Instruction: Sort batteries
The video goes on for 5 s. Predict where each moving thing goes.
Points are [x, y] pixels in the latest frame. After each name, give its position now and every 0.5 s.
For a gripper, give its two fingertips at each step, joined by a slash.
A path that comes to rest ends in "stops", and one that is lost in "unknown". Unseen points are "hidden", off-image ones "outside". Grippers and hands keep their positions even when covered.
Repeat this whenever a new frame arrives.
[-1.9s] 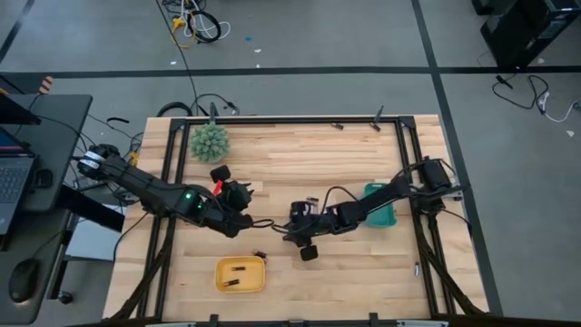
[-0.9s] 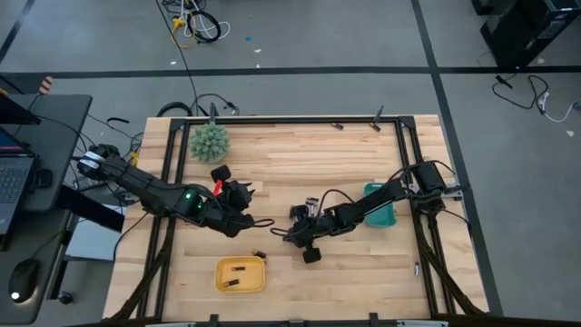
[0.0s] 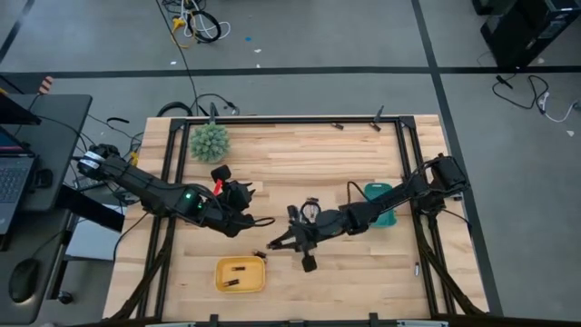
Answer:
black and copper battery: [271, 246] [265, 250] [246, 265] [253, 269] [258, 276] stops
robot's left gripper: [252, 184]/[255, 189] [255, 184]/[257, 189] [259, 194]/[261, 199] [254, 193]/[257, 199] [251, 202]/[253, 207] [249, 195]/[252, 200] [262, 202]/[265, 207] [263, 203]/[265, 208] [267, 199]/[269, 204] [255, 189]/[258, 194] [256, 189]/[259, 194]
robot's right gripper: [272, 246]/[272, 244] [267, 250]/[267, 248] [249, 267]/[248, 265] [246, 270]/[244, 264] [255, 260]/[253, 254] [293, 239]/[292, 234] [301, 236]/[300, 231] [299, 229]/[298, 224] [299, 195]/[300, 192] [299, 178]/[300, 175] [321, 139]/[323, 137]

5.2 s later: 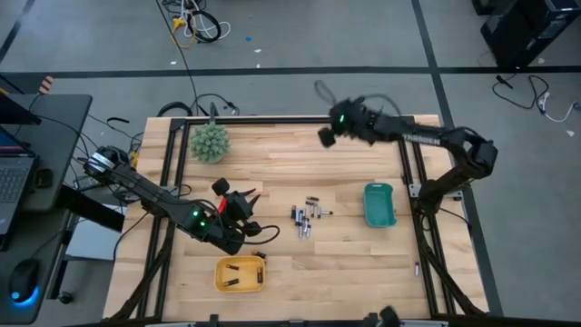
robot's left gripper: [256, 190]/[259, 194] [256, 185]/[259, 190] [258, 188]/[261, 192] [258, 185]/[260, 190] [256, 180]/[259, 185] stops
robot's right gripper: [333, 120]/[334, 119] [340, 114]/[340, 114] [337, 121]/[337, 121] [337, 122]/[337, 122] [339, 125]/[340, 125] [336, 128]/[336, 128] [334, 125]/[335, 125] [331, 128]/[332, 125] [332, 130]/[334, 124] [334, 133]/[335, 127] [335, 137]/[336, 131]

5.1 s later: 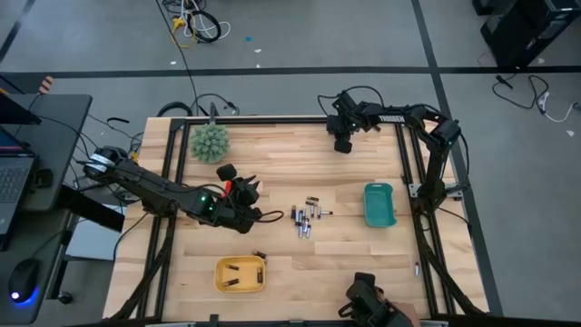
black and copper battery: hidden hidden hidden hidden hidden [287, 175] [282, 179] [282, 179] [282, 179] [277, 195] [271, 215]
robot's left gripper: [256, 176]/[259, 181] [256, 176]/[259, 181] [257, 177]/[260, 181] [264, 186]/[267, 191] [282, 189]/[283, 194] [276, 178]/[278, 182] [280, 177]/[282, 182] [281, 178]/[283, 183] [281, 178]/[283, 182] [281, 179]/[281, 179] [267, 214]/[267, 215]
robot's right gripper: [334, 137]/[335, 131] [333, 138]/[334, 133] [334, 142]/[335, 141] [326, 142]/[326, 141] [299, 165]/[299, 164] [286, 178]/[286, 176] [285, 181]/[284, 179] [285, 181]/[284, 179] [284, 180]/[283, 179] [284, 181]/[283, 178] [298, 175]/[297, 168]

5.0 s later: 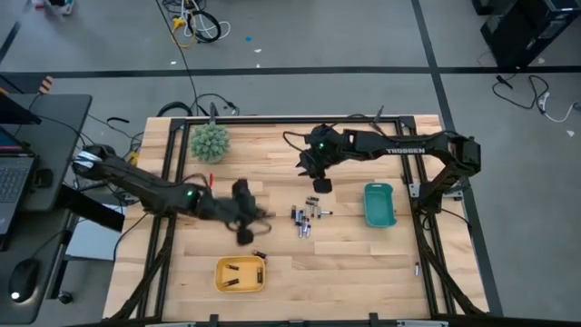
black and copper battery: [271, 215] [242, 263] hidden [253, 274] stops
robot's left gripper: [267, 214]/[267, 215] [234, 266]/[234, 267] [238, 267]/[239, 273] [246, 252]/[247, 258] [255, 192]/[256, 197] [267, 192]/[267, 195] [271, 187]/[271, 189] stops
robot's right gripper: [298, 175]/[297, 168] [296, 169]/[295, 162] [298, 162]/[297, 156] [312, 148]/[313, 141] [338, 109]/[343, 104] [355, 102]/[360, 99] [370, 110]/[376, 107] [376, 126]/[380, 125] [373, 120]/[373, 120] [376, 126]/[377, 126] [374, 127]/[374, 127]

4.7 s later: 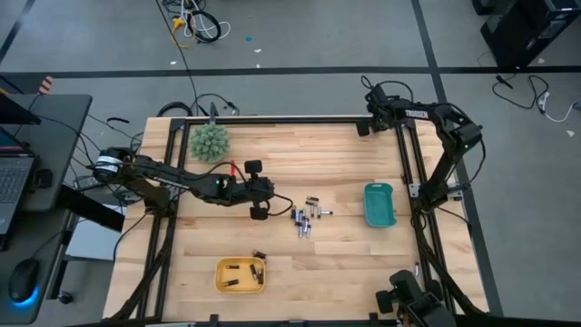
black and copper battery: hidden hidden hidden hidden hidden hidden hidden hidden hidden [320, 152] [307, 160]
robot's left gripper: [274, 184]/[274, 187] [274, 184]/[274, 186] [274, 184]/[274, 186] [274, 184]/[274, 186] [274, 184]/[274, 186] [274, 184]/[274, 186] [274, 184]/[274, 186] [274, 184]/[274, 187] [281, 184]/[282, 187] [289, 175]/[290, 177] [293, 168]/[294, 174]
robot's right gripper: [375, 127]/[375, 127] [373, 127]/[373, 127] [368, 127]/[368, 127] [365, 128]/[365, 128] [361, 124]/[361, 124] [354, 128]/[358, 126] [353, 134]/[359, 131] [355, 136]/[357, 135] [349, 128]/[350, 128] [320, 154]/[320, 153] [303, 165]/[303, 163]

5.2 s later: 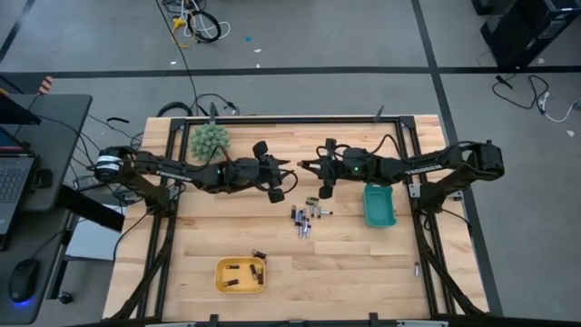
black and copper battery: [301, 163] [301, 163] [301, 163] [301, 163] [301, 163] [301, 162] [301, 162] [300, 164] [293, 177] [255, 239] [240, 264]
robot's left gripper: [291, 161]/[293, 169] [299, 162]/[301, 170] [300, 158]/[303, 166] [299, 158]/[299, 159] [300, 161]/[301, 163] [301, 158]/[304, 165] [302, 159]/[304, 164] [302, 159]/[303, 160] [292, 166]/[292, 167] [250, 242]/[250, 243] [238, 264]/[238, 265]
robot's right gripper: [302, 166]/[302, 164] [301, 164]/[302, 163] [302, 164]/[302, 163] [302, 163]/[302, 160] [302, 163]/[302, 161] [302, 164]/[302, 162] [302, 164]/[302, 162] [302, 164]/[302, 161] [311, 162]/[313, 155] [318, 168]/[319, 160] [318, 180]/[318, 173]

